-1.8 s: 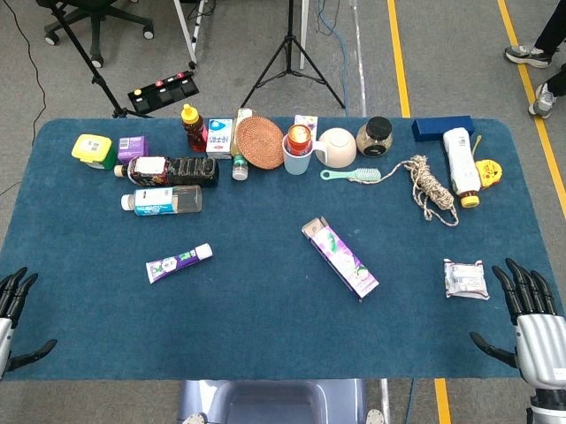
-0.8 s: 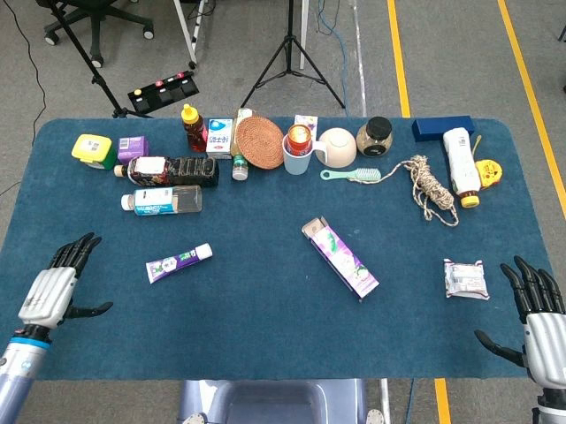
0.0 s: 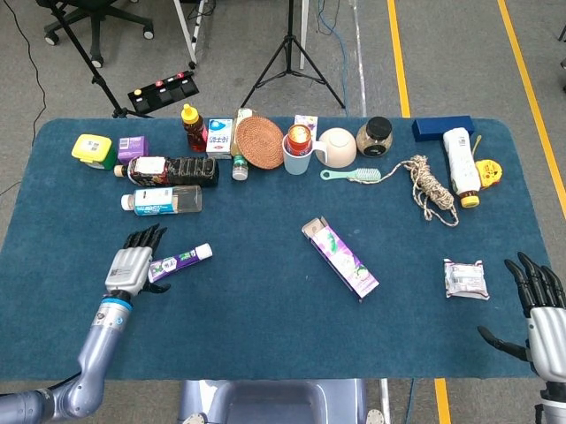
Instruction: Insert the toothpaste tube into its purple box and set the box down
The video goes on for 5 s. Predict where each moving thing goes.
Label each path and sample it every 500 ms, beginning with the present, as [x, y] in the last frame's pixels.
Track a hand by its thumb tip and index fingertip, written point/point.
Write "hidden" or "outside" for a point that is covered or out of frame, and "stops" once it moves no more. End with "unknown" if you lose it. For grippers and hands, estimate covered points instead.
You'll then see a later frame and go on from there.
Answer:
purple toothpaste tube: [180, 263] [180, 263] [180, 263] [180, 263] [178, 261] [174, 255] [168, 243] [163, 232] [160, 228] [154, 227] [146, 226]
left robot hand: [170, 285]/[166, 228] [180, 283]/[177, 231] [180, 279]/[177, 240] [180, 276]/[178, 248] [178, 274]/[177, 251] [171, 269]/[170, 246] [164, 253]/[165, 234] [159, 242]/[159, 223] [155, 238]/[156, 219] [150, 237]/[150, 218] [142, 236]/[142, 216]
right robot hand: [478, 327]/[505, 260] [479, 326]/[506, 259] [478, 327]/[504, 259] [477, 327]/[503, 260] [476, 327]/[502, 259] [475, 327]/[499, 260] [458, 323]/[471, 255] [414, 314]/[411, 249] [366, 311]/[354, 249] [345, 303]/[332, 244] [368, 281]/[356, 226]

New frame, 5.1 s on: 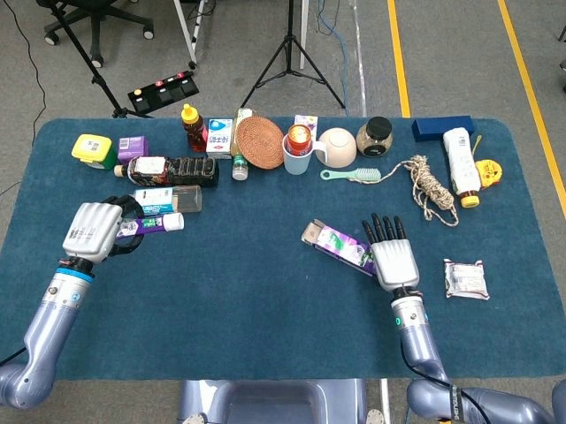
purple toothpaste tube: [145, 226] [145, 228] [134, 224] [129, 224] [138, 233] [169, 250] [191, 257] [204, 256] [210, 258] [214, 260] [218, 261]
purple toothpaste box: [346, 249] [348, 248] [348, 247] [342, 248] [324, 260] [298, 281] [286, 270] [276, 268] [272, 270] [268, 276] [267, 276]
left robot hand: [141, 236]/[141, 216] [141, 238]/[141, 219] [130, 234]/[131, 216] [125, 234]/[125, 215] [132, 243]/[134, 223] [162, 258]/[167, 240] [183, 265]/[189, 247] [194, 264]/[201, 246] [200, 266]/[206, 247] [204, 267]/[210, 248] [207, 268]/[213, 248]
right robot hand: [375, 276]/[363, 222] [380, 276]/[370, 223] [377, 273]/[370, 238] [370, 272]/[365, 244] [357, 282]/[350, 250] [335, 299]/[324, 266] [322, 292]/[312, 258] [313, 290]/[303, 257] [310, 292]/[299, 258] [306, 297]/[295, 263] [304, 296]/[294, 263]

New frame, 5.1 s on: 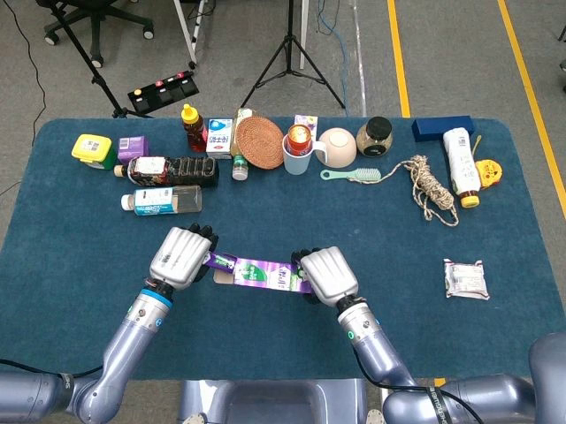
purple toothpaste tube: [218, 261] [226, 263] [230, 262] [236, 263] [240, 255] [238, 239] hidden hidden hidden hidden hidden
purple toothpaste box: [267, 276] [270, 269] [265, 273] [269, 269] [267, 265] [264, 253] [275, 234] [291, 213] [301, 238] [314, 257] [321, 258]
left robot hand: [208, 269]/[214, 248] [213, 272]/[219, 250] [216, 270]/[222, 248] [220, 273]/[225, 251] [222, 264]/[238, 215] [191, 238]/[196, 181] [135, 213]/[126, 153] [125, 211]/[113, 148] [122, 213]/[111, 151] [117, 217]/[106, 157] [114, 220]/[104, 161]
right robot hand: [304, 296]/[294, 262] [307, 292]/[296, 258] [300, 296]/[291, 261] [302, 292]/[294, 258] [300, 290]/[295, 255] [297, 284]/[296, 247] [303, 269]/[304, 231] [310, 253]/[316, 216] [330, 266]/[328, 232] [345, 276]/[337, 243] [352, 273]/[341, 241]

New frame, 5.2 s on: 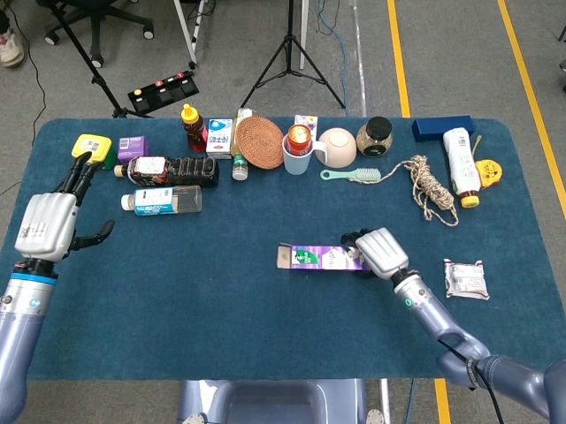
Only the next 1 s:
left robot hand: [113, 222]/[103, 163] [105, 242]/[90, 178] [72, 281]/[51, 213]
right robot hand: [355, 272]/[342, 240] [366, 279]/[344, 230] [393, 287]/[376, 231]

